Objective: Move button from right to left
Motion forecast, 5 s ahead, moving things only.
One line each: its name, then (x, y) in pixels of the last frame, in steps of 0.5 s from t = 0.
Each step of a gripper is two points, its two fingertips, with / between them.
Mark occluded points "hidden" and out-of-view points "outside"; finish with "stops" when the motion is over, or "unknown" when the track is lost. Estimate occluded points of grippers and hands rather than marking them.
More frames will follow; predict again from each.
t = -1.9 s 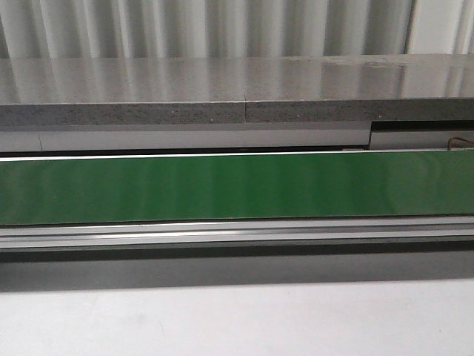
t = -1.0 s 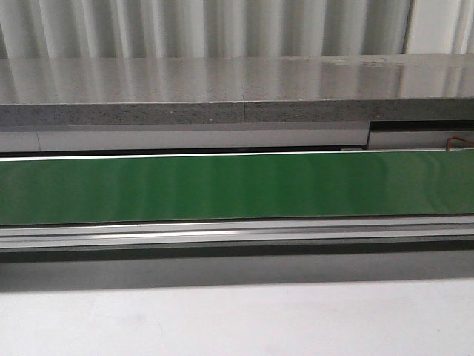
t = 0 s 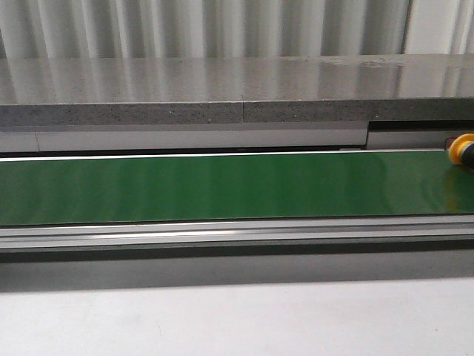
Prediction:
push button with yellow cap and blue base: (473, 157) (454, 160) (435, 164) (417, 167) (392, 168) (367, 168) (341, 169) (315, 170) (290, 170) (264, 170) (237, 165)
black robot gripper: outside outside outside outside outside outside outside outside outside (59, 124)/(130, 95) (145, 146)/(214, 117)

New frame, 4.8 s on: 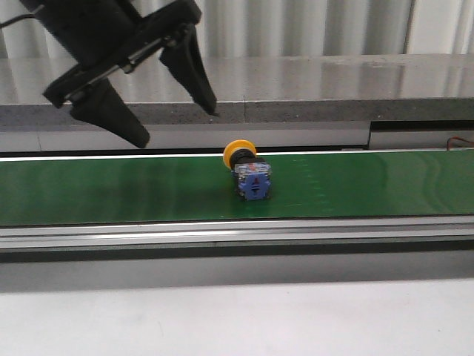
push button with yellow cap and blue base: (248, 171) (221, 157) (194, 144) (167, 131) hidden hidden hidden hidden hidden hidden hidden
black robot gripper: (144, 146)/(217, 115) (146, 145)/(209, 121) (148, 144)/(202, 127) (150, 142)/(194, 133) outside outside outside outside outside outside outside

